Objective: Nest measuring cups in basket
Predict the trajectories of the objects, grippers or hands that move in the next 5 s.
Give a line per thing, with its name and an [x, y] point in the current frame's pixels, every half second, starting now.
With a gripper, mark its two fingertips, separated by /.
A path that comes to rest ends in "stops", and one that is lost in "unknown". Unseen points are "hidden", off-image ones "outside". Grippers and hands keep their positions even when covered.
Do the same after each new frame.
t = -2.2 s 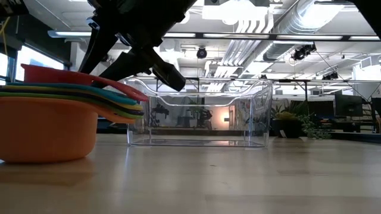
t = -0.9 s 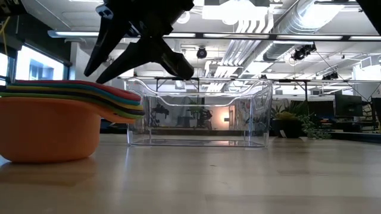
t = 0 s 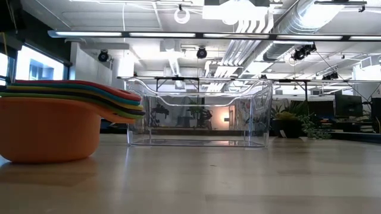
orange measuring cup: [52, 127] [52, 127] [56, 127] [73, 127] [91, 127] [93, 127] stops
green measuring cup: [57, 118] [57, 118] [60, 117] [78, 117] [97, 116] [99, 116] [101, 115] stops
purple measuring cup: [60, 111] [60, 111] [63, 111] [81, 110] [100, 108] [102, 108] [105, 107] stops
yellow measuring cup: [63, 105] [63, 105] [66, 105] [84, 103] [104, 100] [106, 100] [109, 99] stops
teal measuring cup: [65, 99] [65, 99] [69, 98] [88, 96] [108, 93] [110, 92] [113, 91] stops
red measuring cup: [68, 93] [68, 93] [72, 92] [91, 89] [111, 85] [114, 84] [117, 84] stops
robot's left gripper: [6, 18]/[2, 11] [14, 66]/[12, 62] [24, 110]/[24, 107] [52, 108]/[52, 104] [82, 82]/[83, 75] [89, 11]/[88, 0] outside outside outside outside outside

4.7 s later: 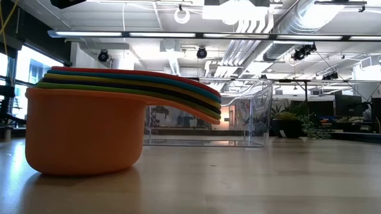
blue measuring cup: hidden hidden hidden hidden hidden hidden hidden [379, 83] [318, 12] [307, 12] [301, 12]
robot's left gripper: outside outside outside outside outside outside outside outside outside [0, 83]/outside [29, 125]/[30, 119]
robot's right gripper: outside outside outside outside outside outside outside outside [279, 6]/[279, 7] [260, 2]/[260, 3] [260, 2]/[260, 3]

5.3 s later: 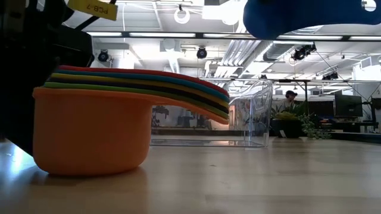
orange measuring cup: [103, 128] [159, 129] [162, 129] stops
green measuring cup: [110, 115] [164, 115] [167, 115] stops
purple measuring cup: [114, 107] [169, 105] [172, 105] stops
yellow measuring cup: [118, 99] [174, 96] [177, 96] stops
teal measuring cup: [122, 91] [179, 88] [182, 87] stops
red measuring cup: [126, 83] [183, 80] [186, 79] stops
blue measuring cup: [302, 12] [302, 12] hidden hidden [277, 0] [210, 11] [199, 36] [200, 46] [196, 57] [193, 72] [193, 72]
robot's left gripper: [43, 140]/[45, 134] [92, 139]/[94, 131] [61, 59]/[60, 49] outside outside outside outside outside outside outside outside
robot's right gripper: [261, 3]/[261, 3] [261, 2]/[261, 3] outside outside outside outside [168, 21]/[168, 21] [167, 35]/[167, 36] [163, 35]/[162, 39] [162, 21]/[158, 35] outside

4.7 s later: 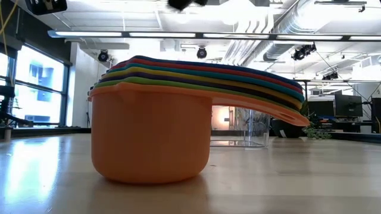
robot's left gripper: outside outside outside outside outside outside outside outside [46, 4]/outside [40, 21]/[31, 16] [40, 24]/[31, 19]
robot's right gripper: outside/[178, 10] outside/[266, 5] outside outside/[336, 4] [347, 53]/[337, 56] [318, 66]/[316, 69] [307, 67]/[306, 70] [309, 66]/[308, 70] [305, 63]/[304, 67] [304, 61]/[303, 65] [304, 60]/[303, 65]

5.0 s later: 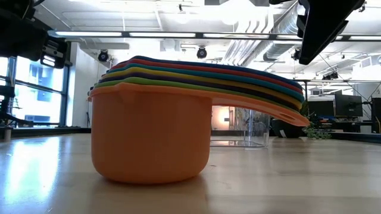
robot's right gripper: [304, 60]/[303, 65] [306, 55]/[304, 64] [286, 28]/[285, 54] outside/[285, 26] outside/[250, 9] outside [260, 23]/[239, 50] [250, 62]/[230, 82] [256, 101]/[230, 112] [244, 127]/[226, 130] [231, 125]/[224, 128]

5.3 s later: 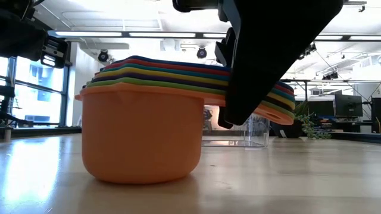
orange measuring cup: [154, 129] [153, 127] [152, 125] [151, 124] [148, 113] [146, 103] [137, 81] [135, 50] [148, 46] [165, 60] [183, 74]
green measuring cup: [159, 115] [157, 113] [156, 111] [154, 109] [152, 99] [149, 89] [140, 68] [138, 38] [150, 35] [168, 52] [185, 69]
purple measuring cup: [164, 105] [162, 103] [160, 101] [158, 99] [155, 89] [152, 79] [142, 58] [140, 29] [153, 28] [170, 47] [187, 65]
yellow measuring cup: [168, 96] [166, 94] [164, 91] [161, 89] [158, 80] [155, 70] [145, 50] [143, 21] [155, 22] [172, 42] [188, 62]
teal measuring cup: [173, 87] [171, 84] [168, 82] [166, 80] [162, 70] [158, 61] [148, 41] [145, 14] [157, 16] [173, 38] [190, 59]
red measuring cup: [178, 78] [175, 76] [172, 74] [170, 71] [166, 62] [162, 53] [152, 33] hidden hidden hidden [194, 61]
blue measuring cup: [185, 72] [181, 70] [178, 67] [175, 65] [171, 56] [166, 47] [156, 27] hidden hidden hidden [195, 59]
robot's right gripper: [231, 125]/[226, 128] [232, 119]/[227, 122] [228, 108]/[224, 112] [226, 107]/[222, 111] [224, 104]/[220, 109] [213, 81]/[212, 89] [198, 63]/[199, 73] [188, 46]/[190, 57] [194, 7]/[196, 18] [207, 25]/[208, 33] [209, 68]/[209, 73]

